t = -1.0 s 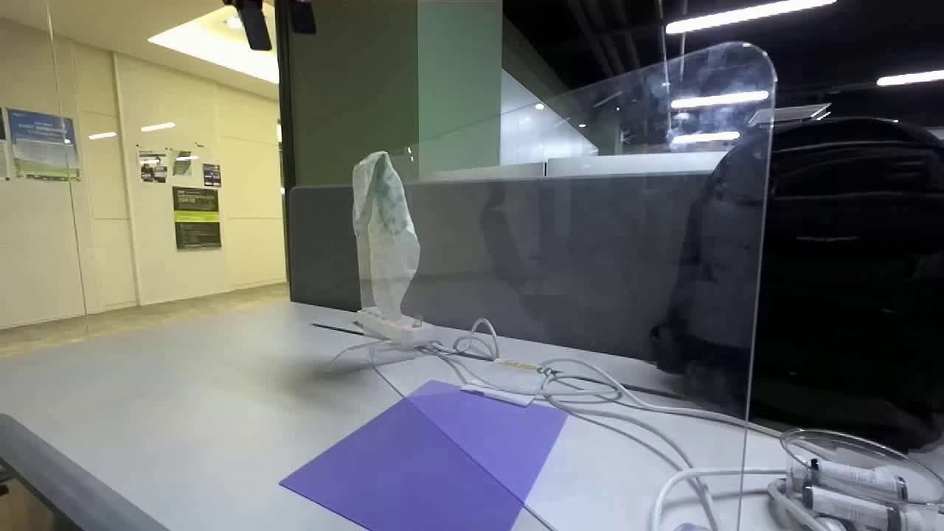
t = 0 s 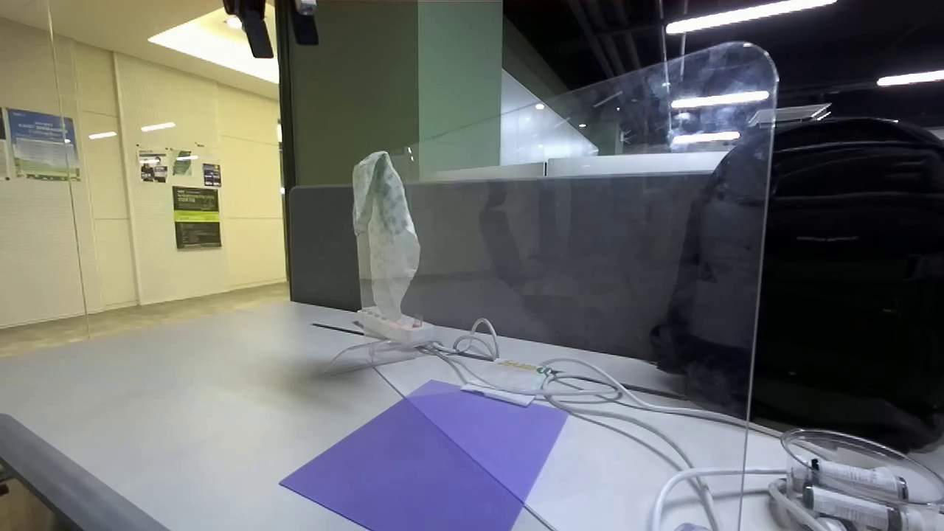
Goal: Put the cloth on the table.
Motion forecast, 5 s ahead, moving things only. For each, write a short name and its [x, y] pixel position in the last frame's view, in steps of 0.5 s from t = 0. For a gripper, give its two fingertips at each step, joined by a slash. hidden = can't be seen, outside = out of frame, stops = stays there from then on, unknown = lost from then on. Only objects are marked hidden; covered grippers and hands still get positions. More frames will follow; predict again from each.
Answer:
gripper: [308, 44]/[266, 57] [296, 26]/[257, 42] outside/[231, 19] outside/[229, 21] outside/[237, 23] [346, 107]/[315, 115] [347, 133]/[310, 135] [363, 131]/[328, 132] [369, 146]/[333, 147] [380, 163]/[343, 164] [374, 177]/[354, 178]

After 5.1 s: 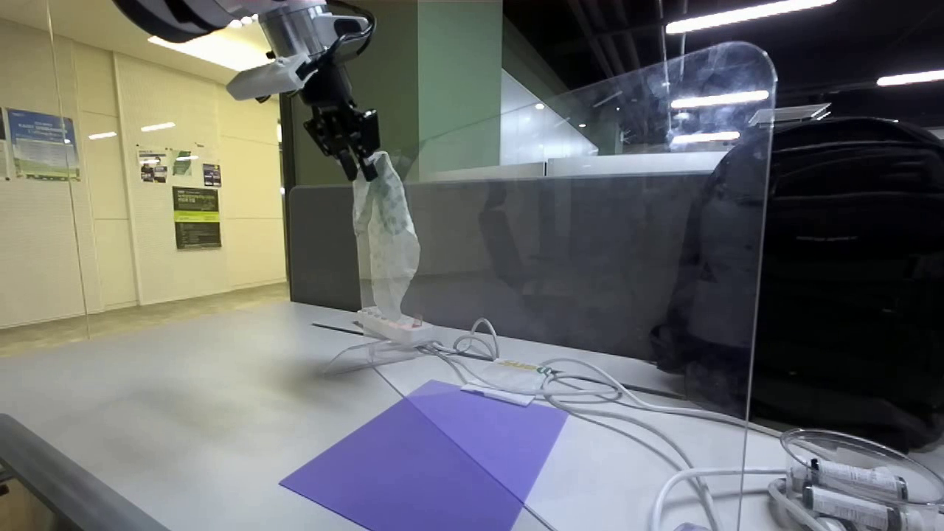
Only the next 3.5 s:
white cloth with green pattern: [386, 235] [386, 232] [378, 225] [353, 219] [338, 254] [285, 388] [284, 399] [292, 437]
gripper: [373, 178]/[355, 178] [361, 179]/[361, 179] [327, 193]/[327, 193] [289, 237]/[288, 237] [267, 291]/[266, 291] [262, 302]/[261, 302] [262, 302]/[261, 302] [280, 303]/[255, 302]

